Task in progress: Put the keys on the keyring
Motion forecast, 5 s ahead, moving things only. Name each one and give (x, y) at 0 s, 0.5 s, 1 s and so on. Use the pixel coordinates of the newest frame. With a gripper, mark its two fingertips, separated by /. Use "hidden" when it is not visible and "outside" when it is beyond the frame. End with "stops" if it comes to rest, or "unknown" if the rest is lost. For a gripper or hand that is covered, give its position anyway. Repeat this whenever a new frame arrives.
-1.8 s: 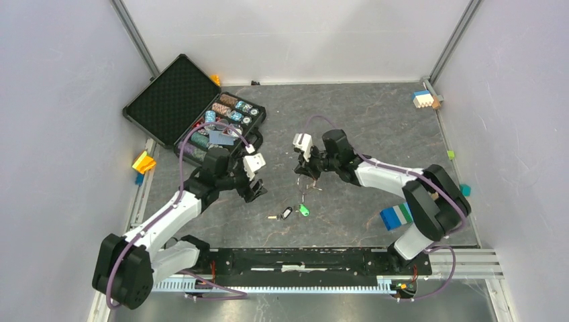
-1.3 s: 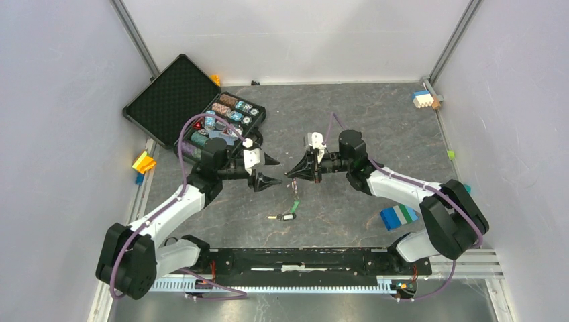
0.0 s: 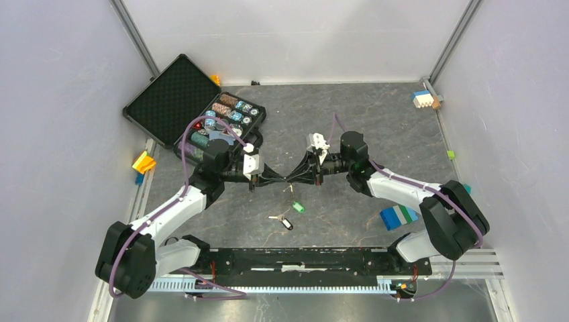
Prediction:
robot's right gripper: (287, 178)/(287, 177) (290, 178)/(290, 171) (289, 178)/(289, 174) (288, 176)/(288, 176) (289, 174)/(289, 174) (289, 173)/(289, 173) (290, 173)/(290, 173) (290, 173)/(290, 173) (290, 173)/(290, 173) (290, 173)/(290, 173) (295, 177)/(295, 163)

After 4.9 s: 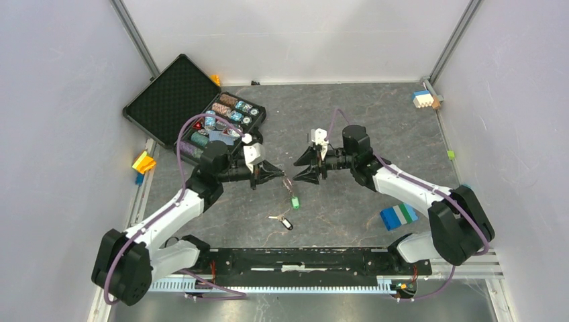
large metal keyring: (287, 181) (277, 159) (276, 163) (267, 162) (260, 161) (255, 157) stops
key with green tag: (294, 200) (284, 171) (278, 185) (273, 180) (270, 175) (263, 174) (260, 174) stops
robot's left gripper: (284, 173)/(284, 173) (274, 151)/(274, 151) (272, 154)/(272, 154) (264, 155)/(264, 155) (254, 150)/(254, 150) (250, 147)/(250, 147) stops
robot's right gripper: (294, 177)/(294, 164) (304, 184)/(305, 159) (314, 180)/(321, 154) (304, 197)/(305, 171) (289, 215)/(284, 202) (286, 221)/(281, 211) (281, 220)/(277, 214) (282, 220)/(279, 217) stops

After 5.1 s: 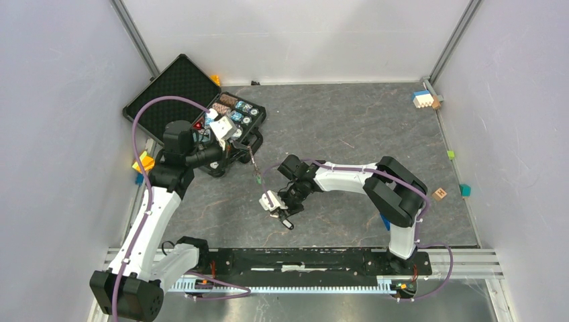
large metal keyring: (252, 156) (260, 162) (271, 170) (287, 181) (297, 187) stops
key with green tag: (259, 177) (268, 177) (275, 187) (288, 202) (303, 212) (305, 210) (301, 205) (294, 200) (294, 203) (297, 204) (301, 205)
key with black tag: (284, 221) (283, 203) (290, 191) hidden hidden (304, 177) stops
robot's left gripper: (249, 149)/(249, 149) (253, 150)/(253, 150) (269, 159)/(269, 159) (284, 173)/(284, 173) (293, 178)/(293, 178) stops
robot's right gripper: (281, 220)/(280, 219) (281, 214)/(281, 214) (290, 186)/(290, 186) (299, 175)/(299, 175) stops

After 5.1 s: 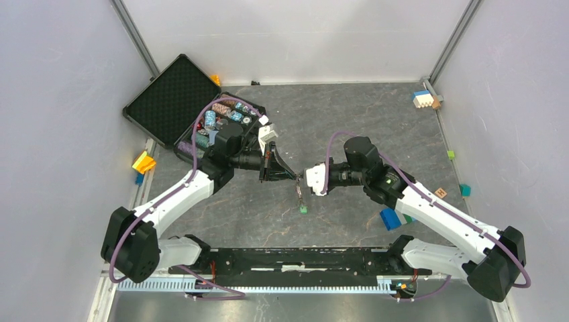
large metal keyring: (299, 186) (298, 187) (298, 188) (297, 192) (296, 191) (299, 187) (299, 182) (299, 179) (291, 178) (285, 175) (283, 170)
key with green tag: (303, 206) (300, 207) (299, 204) (299, 207) (297, 209) hidden (295, 201) (297, 197) (288, 191) (280, 187) (276, 183)
robot's left gripper: (296, 177)/(296, 177) (297, 177)/(297, 177) (297, 179)/(297, 179) (295, 184)/(295, 184) (295, 183)/(295, 183) (294, 172)/(295, 186) (296, 162)/(297, 181) (300, 172)/(300, 174) (291, 168)/(291, 168) (277, 172)/(277, 172) (277, 165)/(277, 165)
robot's right gripper: (299, 175)/(299, 175) (299, 175)/(299, 175) (298, 174)/(298, 174) (299, 177)/(299, 177) (298, 176)/(298, 176) (304, 165)/(304, 165) (305, 165)/(305, 165) (304, 166)/(304, 166) (309, 165)/(309, 165) (308, 175)/(308, 175) (305, 188)/(305, 184)

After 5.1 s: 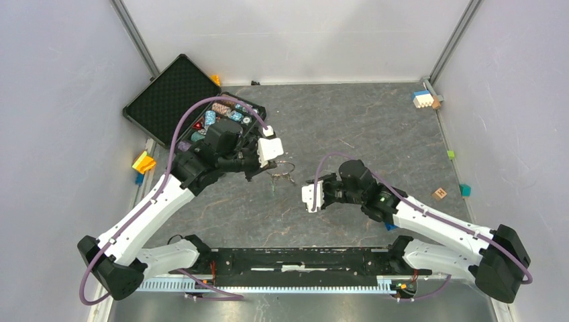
large metal keyring: (282, 169) (295, 166) (325, 172) (321, 178) (312, 167) (306, 157) (301, 152) stops
key with green tag: (275, 182) (288, 181) (318, 191) (314, 196) (306, 191) (302, 184) (299, 178) (295, 175) stops
key with black tag: (292, 181) (305, 178) (326, 188) (331, 194) (323, 186) (320, 177) (318, 171) stops
robot's left gripper: (277, 164)/(277, 164) (289, 162)/(289, 162) (320, 169)/(320, 169) (321, 181)/(321, 181) (306, 165)/(306, 165) (299, 151)/(299, 151) (297, 148)/(298, 148) (293, 142)/(295, 142) (288, 135)/(297, 137) (269, 119)/(287, 128) (218, 128)/(243, 138)
robot's right gripper: (307, 188)/(306, 182) (328, 172)/(335, 153) (360, 144)/(376, 131) (362, 144)/(379, 132) (360, 146)/(376, 132) (358, 149)/(375, 134) (357, 151)/(374, 135) (356, 152)/(374, 135) (354, 153)/(373, 136) (352, 155)/(372, 136) (355, 151)/(378, 136)

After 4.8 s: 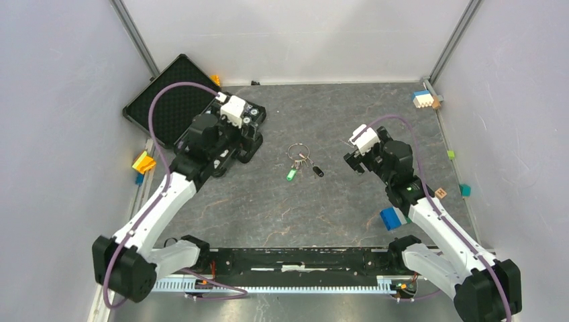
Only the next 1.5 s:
robot's left gripper: (234, 119)/(257, 130) (189, 144)/(218, 151) (181, 159)/(210, 161) (181, 159)/(210, 160)

